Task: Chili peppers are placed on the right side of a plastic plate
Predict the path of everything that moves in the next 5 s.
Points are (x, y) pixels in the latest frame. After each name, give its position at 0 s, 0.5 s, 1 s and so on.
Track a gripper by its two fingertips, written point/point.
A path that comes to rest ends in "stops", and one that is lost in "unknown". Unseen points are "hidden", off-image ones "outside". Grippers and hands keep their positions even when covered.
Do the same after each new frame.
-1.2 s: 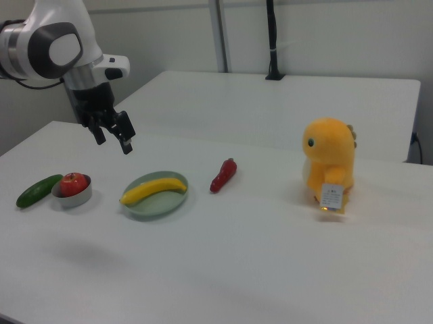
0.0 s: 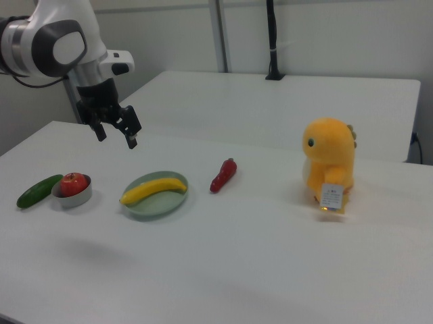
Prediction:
red chili pepper: (224, 176) (224, 176) (224, 176) (224, 176) (224, 176) (224, 175) (227, 173) (216, 180) (202, 189) (197, 198) (196, 203)
gripper: (133, 146)/(105, 140) (166, 140)/(140, 132) (200, 143)/(175, 138) (233, 165)/(208, 162) (236, 181)/(212, 178) (233, 183)/(212, 179) (231, 181)/(221, 180) (221, 178)/(211, 177) (204, 196)/(194, 195) (206, 199)/(183, 197) (201, 190)/(176, 188)

